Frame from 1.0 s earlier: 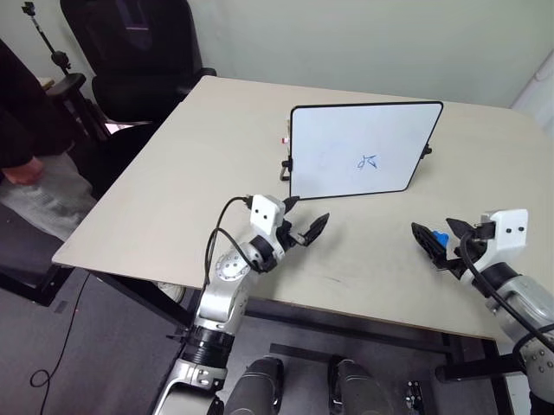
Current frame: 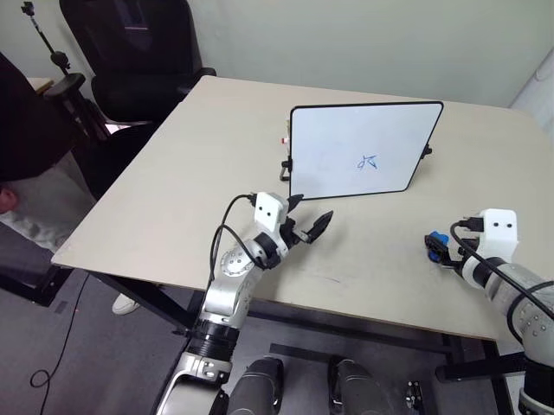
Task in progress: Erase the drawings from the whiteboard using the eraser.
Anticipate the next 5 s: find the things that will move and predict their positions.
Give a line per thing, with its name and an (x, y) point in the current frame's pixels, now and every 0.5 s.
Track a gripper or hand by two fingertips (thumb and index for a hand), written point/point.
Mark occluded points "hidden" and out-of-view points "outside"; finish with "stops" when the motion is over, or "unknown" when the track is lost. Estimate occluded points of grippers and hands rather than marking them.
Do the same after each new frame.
blue eraser: (438, 246) (441, 247) (439, 244) (418, 210) (381, 179) (364, 161) (369, 165) (369, 152) (357, 162) (348, 165) (350, 149)
left gripper: (304, 195)/(333, 211) (299, 196)/(329, 212) (299, 196)/(329, 212) (300, 195)/(330, 212) (298, 194)/(328, 210) (295, 195)/(325, 210) (294, 195)/(325, 209) (293, 195)/(324, 210) (291, 194)/(322, 209) (287, 193)/(318, 207) (285, 193)/(316, 207)
right gripper: (425, 236)/(455, 233) (418, 246)/(450, 239) (428, 248)/(448, 243) (412, 215)/(428, 210) (376, 184)/(391, 179) (358, 168)/(373, 162) (362, 171)/(378, 166) (360, 160)/(377, 154) (349, 169)/(366, 163) (342, 172)/(357, 166) (344, 157)/(359, 150)
human hand: (17, 199)/(10, 208) (33, 213)/(27, 223) (42, 214)/(38, 222) (32, 220)/(26, 229) (35, 218)/(29, 227) (37, 217)/(31, 226) (27, 221)/(21, 230) (23, 221)/(17, 230) (25, 222)/(19, 230) (31, 220)/(25, 229) (37, 210)/(31, 220)

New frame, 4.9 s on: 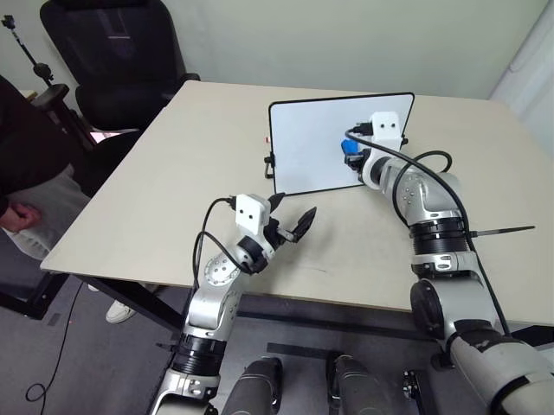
blue eraser: (351, 150) (350, 145) (338, 185) (355, 166) (358, 169) (360, 173) (363, 152) (350, 158) (363, 166) (380, 169) (395, 186)
right gripper: (345, 157)/(359, 151) (344, 153)/(358, 147) (332, 190)/(346, 185) (349, 172)/(363, 167) (351, 175)/(367, 169) (352, 179)/(368, 173) (356, 159)/(371, 154) (344, 165)/(359, 159) (355, 172)/(372, 167) (370, 174)/(388, 169) (386, 190)/(404, 186)
human hand: (36, 214)/(30, 224) (39, 194)/(34, 203) (59, 167)/(54, 176) (60, 161)/(55, 172) (53, 164)/(48, 174) (46, 171)/(41, 181) (38, 172)/(33, 181) (27, 176)/(21, 186) (36, 170)/(30, 180) (43, 165)/(38, 174) (44, 157)/(39, 167)

